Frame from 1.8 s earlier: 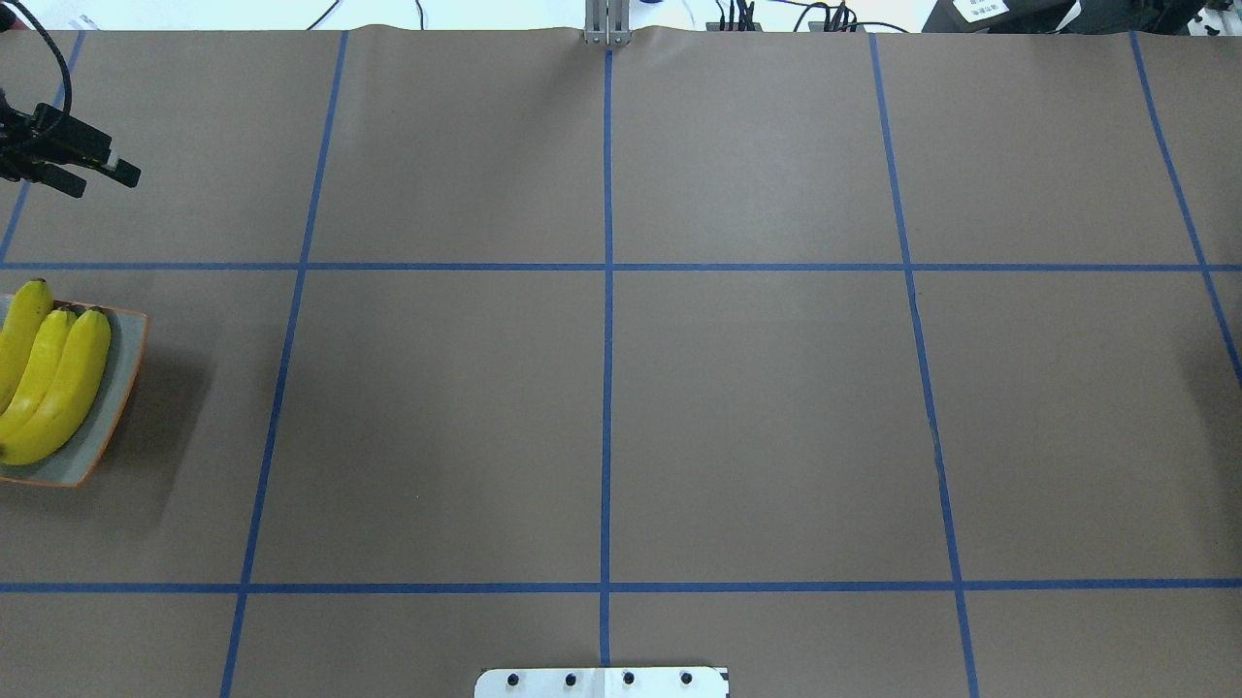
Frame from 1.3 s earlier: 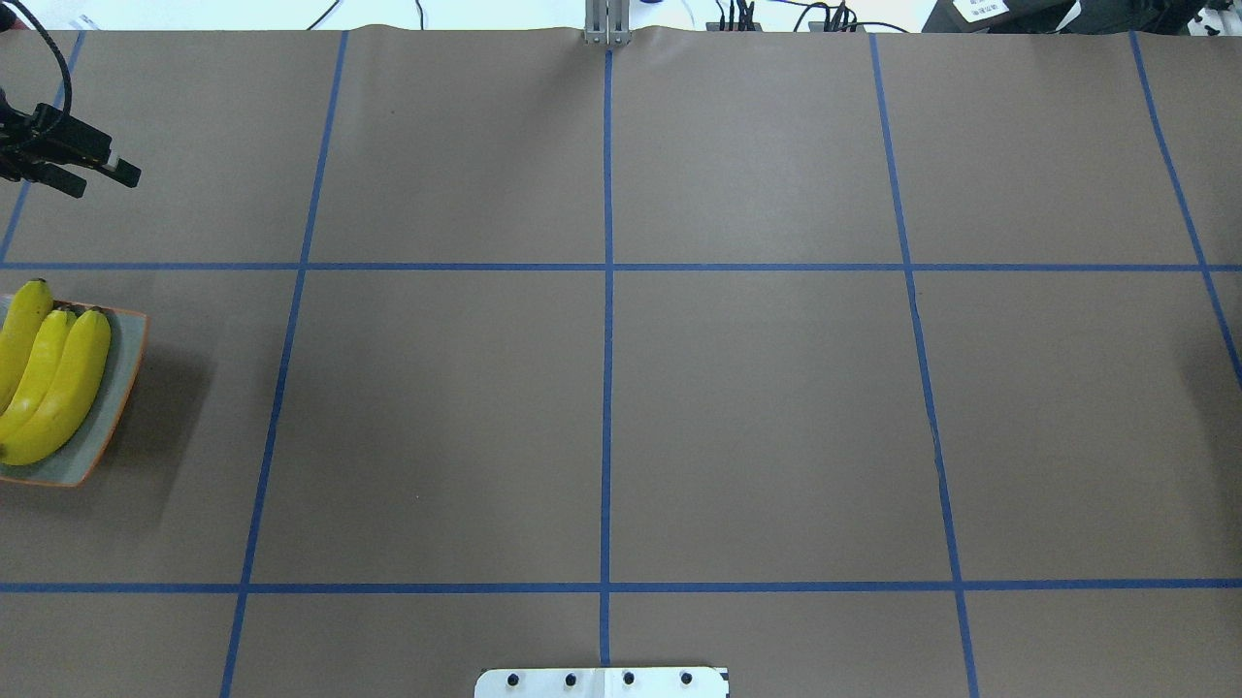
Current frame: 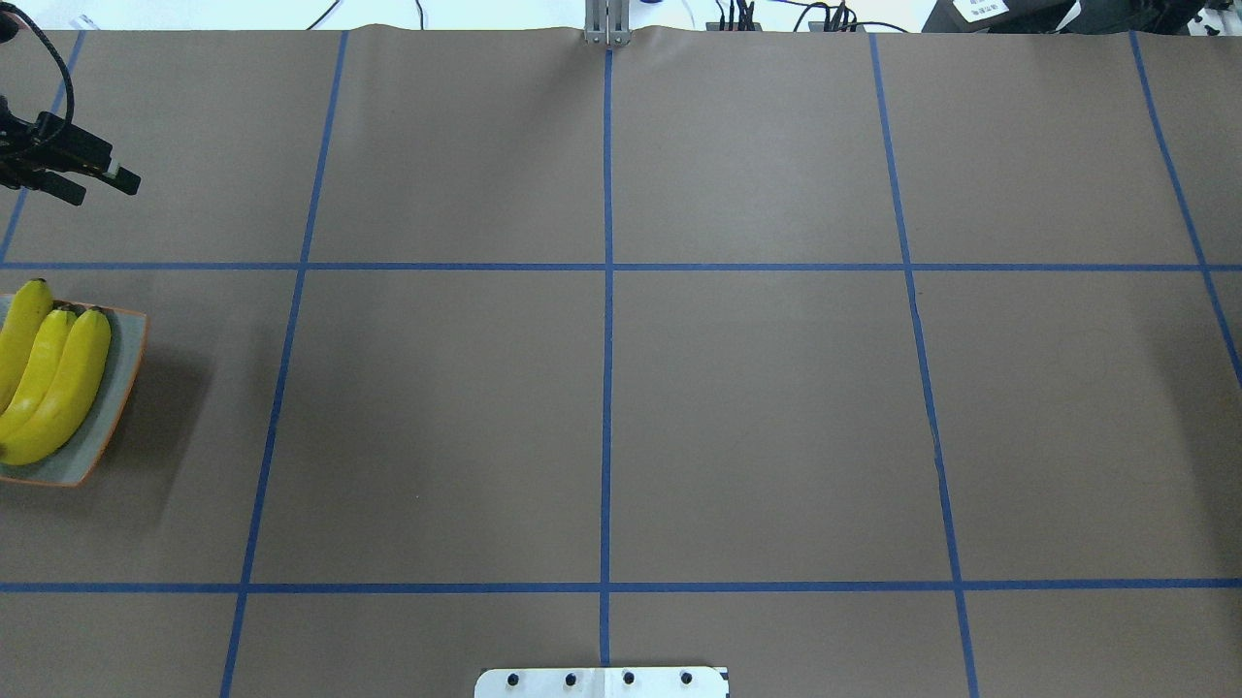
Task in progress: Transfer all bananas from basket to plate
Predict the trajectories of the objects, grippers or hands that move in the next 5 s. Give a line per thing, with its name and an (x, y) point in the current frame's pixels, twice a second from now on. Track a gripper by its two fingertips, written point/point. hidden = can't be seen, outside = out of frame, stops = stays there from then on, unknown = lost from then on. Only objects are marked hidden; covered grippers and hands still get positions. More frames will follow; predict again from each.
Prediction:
yellow banana: hidden hidden hidden (1021, 173) (917, 210) (771, 267) (696, 307) (665, 336) (646, 354) stops
robot's left gripper: (84, 197)/(135, 188) (85, 203)/(136, 194) (128, 204)/(181, 194) (198, 181)/(251, 167) (279, 162)/(334, 145) (356, 164)/(412, 139) (462, 211)/(513, 167) (583, 257)/(637, 204) (614, 276)/(669, 223) (637, 309)/(693, 259) (650, 319)/(700, 276)
robot's right gripper: outside outside outside (1062, 197)/(1092, 197) (887, 249)/(918, 247) (734, 307)/(769, 306) (664, 342)/(701, 342) (624, 382)/(662, 381) (614, 395)/(652, 393) stops

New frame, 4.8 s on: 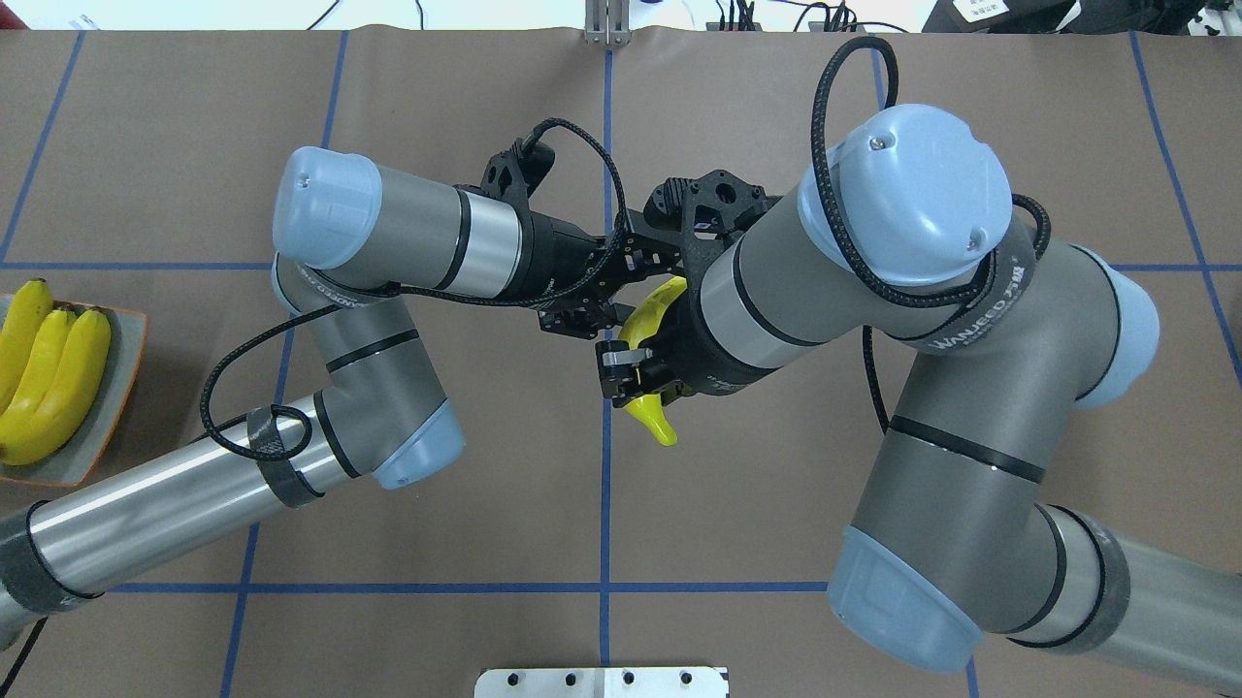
yellow banana: (646, 359) (649, 360) (651, 361) (654, 362) (651, 362) (632, 346) (475, 300) (306, 280) (136, 267) (41, 259) (10, 254)
robot's left gripper: (643, 317)/(699, 269) (659, 317)/(698, 284) (658, 320)/(694, 290) (656, 328)/(684, 306) (657, 329)/(681, 309) (634, 315)/(657, 296) (485, 271)/(506, 254) (286, 256)/(303, 245) (108, 265)/(116, 258) outside outside
robot's right gripper: (618, 397)/(656, 395) (620, 399)/(658, 396) (621, 399)/(659, 397) (622, 400)/(661, 398) (596, 394)/(687, 390) (626, 364)/(719, 363) (708, 291)/(799, 301) (740, 259)/(829, 273) stops

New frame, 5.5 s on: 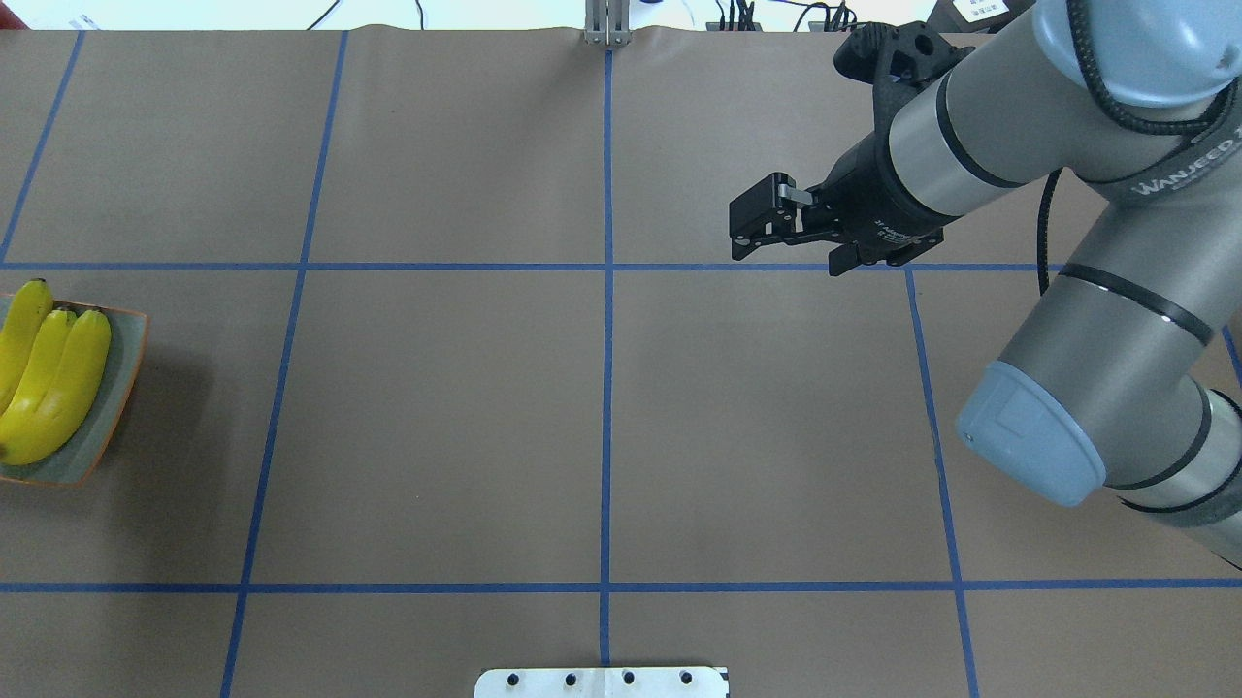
yellow banana: hidden hidden hidden (14, 268) (34, 293) (44, 303) (54, 318) (51, 335) (45, 350) (43, 356) (47, 362)
robot's left gripper: outside outside outside outside outside/(0, 319) (5, 291)/(10, 322) (28, 305)/(31, 336) (25, 320)/(26, 352) (7, 338)/(9, 370) (6, 343)/(7, 375) (13, 349)/(14, 381)
robot's right gripper: (738, 251)/(826, 265) (739, 251)/(827, 265) (742, 252)/(830, 267) (750, 252)/(837, 267) (755, 254)/(841, 269) (755, 254)/(842, 270) (759, 254)/(845, 270) stops

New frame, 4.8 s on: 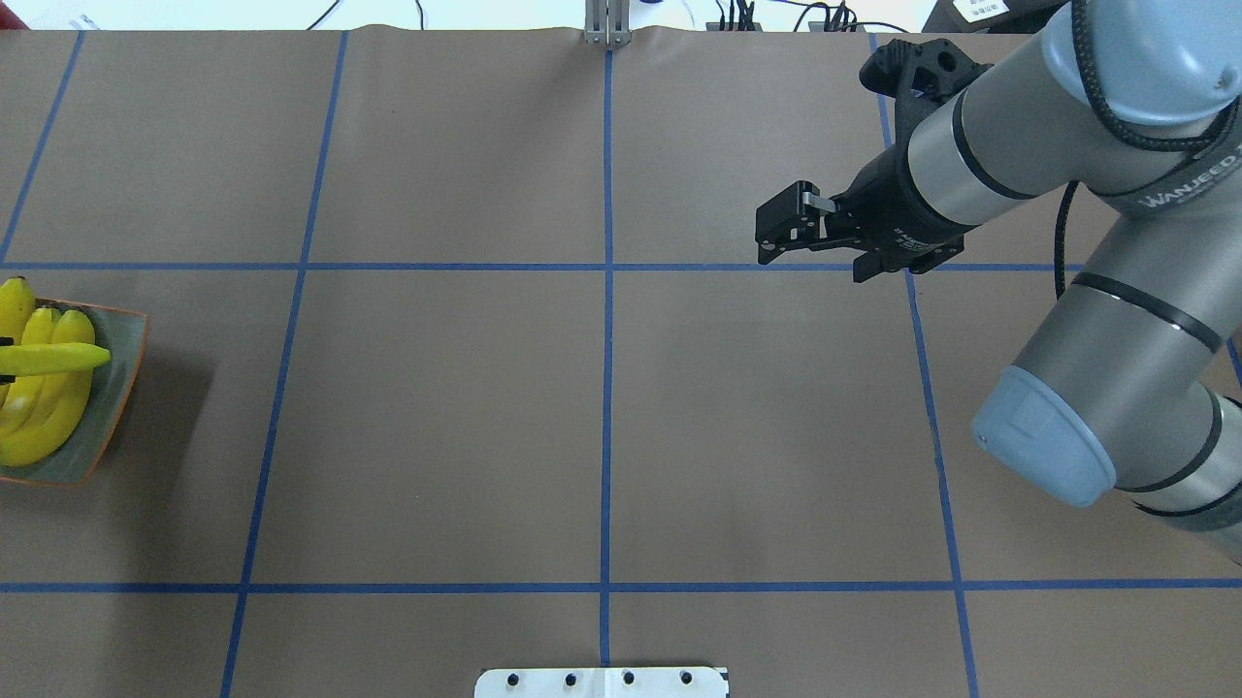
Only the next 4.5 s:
yellow banana: (45, 359) (50, 367) (52, 371) (55, 380) stops
robot's left gripper: (8, 345)/(9, 377) (18, 353)/(19, 384) (23, 357)/(24, 388) (24, 355)/(25, 394) (22, 344)/(24, 407) (31, 339)/(34, 404) (39, 330)/(49, 404) (23, 318)/(56, 379) outside outside
robot's right gripper: (764, 256)/(850, 272) (768, 257)/(854, 274) (769, 258)/(855, 274) (770, 259)/(856, 276) (770, 259)/(856, 275) (769, 260)/(855, 276) (771, 257)/(857, 273) (829, 236)/(913, 249) (985, 218)/(1067, 217) (1219, 231)/outside

